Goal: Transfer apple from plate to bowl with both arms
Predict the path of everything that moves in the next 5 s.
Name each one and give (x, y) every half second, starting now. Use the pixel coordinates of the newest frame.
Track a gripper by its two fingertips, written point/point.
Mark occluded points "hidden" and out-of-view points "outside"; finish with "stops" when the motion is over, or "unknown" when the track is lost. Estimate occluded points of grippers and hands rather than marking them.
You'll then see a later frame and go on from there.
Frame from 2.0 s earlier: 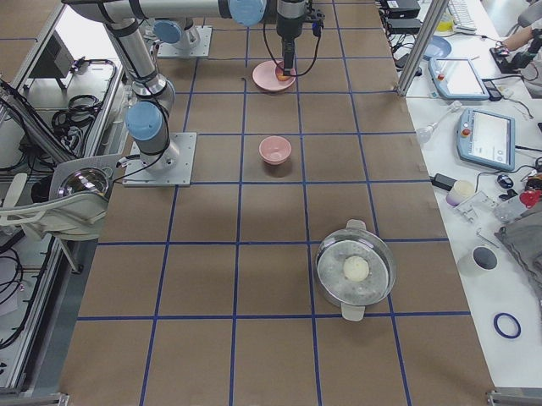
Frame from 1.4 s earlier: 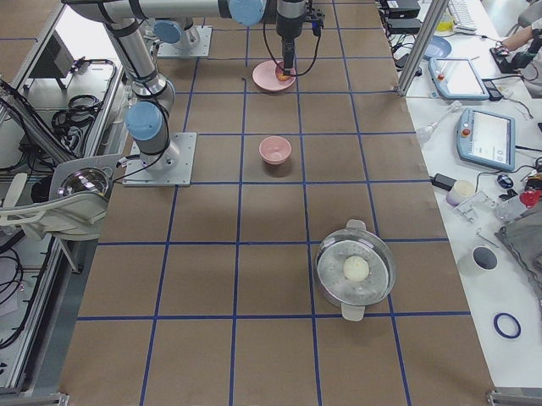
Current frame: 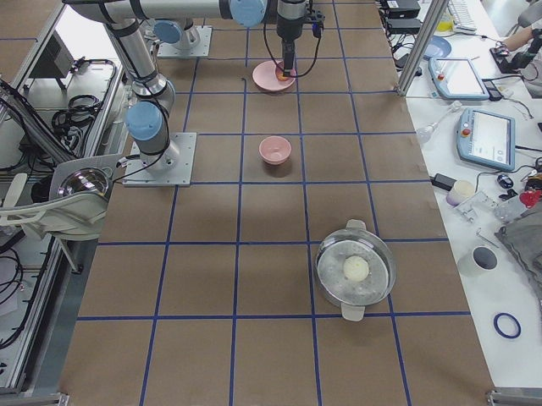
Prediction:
red-yellow apple: (283, 73) (283, 73) (283, 73) (283, 73) (283, 73) (283, 73) (283, 73) (283, 72) (286, 69) (289, 59) (292, 38)
small pink bowl: (275, 150) (275, 150) (275, 150) (275, 150) (275, 150) (275, 150) (275, 150) (275, 150) (274, 150) (276, 140) (282, 118)
left gripper: (288, 41)/(288, 33) (288, 41)/(288, 33) (288, 41)/(288, 33) (288, 43)/(288, 35) (287, 58)/(287, 49) (287, 68)/(287, 59) (287, 73)/(287, 64) (287, 77)/(286, 67) (289, 74)/(288, 65) (291, 63)/(290, 55) (296, 42)/(294, 34)
right gripper: (288, 75)/(288, 69) (288, 75)/(288, 69) (288, 75)/(288, 69) (289, 79)/(289, 72) (289, 103)/(290, 97) (287, 126)/(290, 120) (282, 148)/(286, 140) (278, 167)/(282, 158) (277, 166)/(279, 160) (278, 156)/(280, 152) (283, 134)/(285, 130)

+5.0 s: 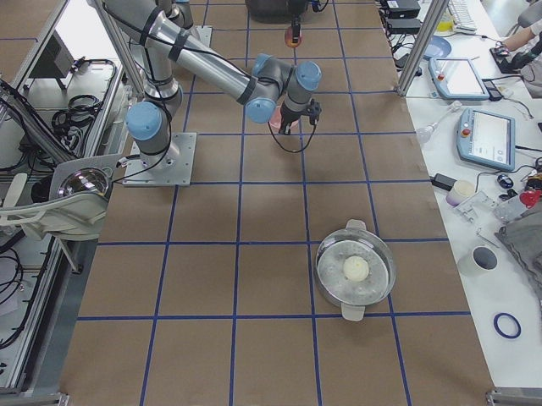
red-yellow apple: (292, 38) (293, 34) hidden hidden hidden (274, 93) (273, 97) (273, 101) stops
small pink bowl: (282, 118) (279, 102) (277, 103) stops
left gripper: (296, 42)/(294, 34) (294, 40)/(294, 32) (292, 46)/(291, 38) (289, 51)/(289, 43) (284, 67)/(282, 61) (278, 92)/(272, 87) (278, 98)/(270, 91) (278, 100)/(270, 93) (281, 80)/(274, 72) (287, 48)/(283, 41) (295, 31)/(291, 24)
right gripper: (283, 134)/(285, 130) (280, 117)/(282, 114) (280, 117)/(282, 113) (280, 117)/(282, 113) (283, 120)/(285, 115) (287, 126)/(290, 119) (297, 118)/(299, 110) (308, 107)/(309, 100) (311, 92)/(312, 85) (308, 77)/(308, 70) (305, 69)/(305, 63)

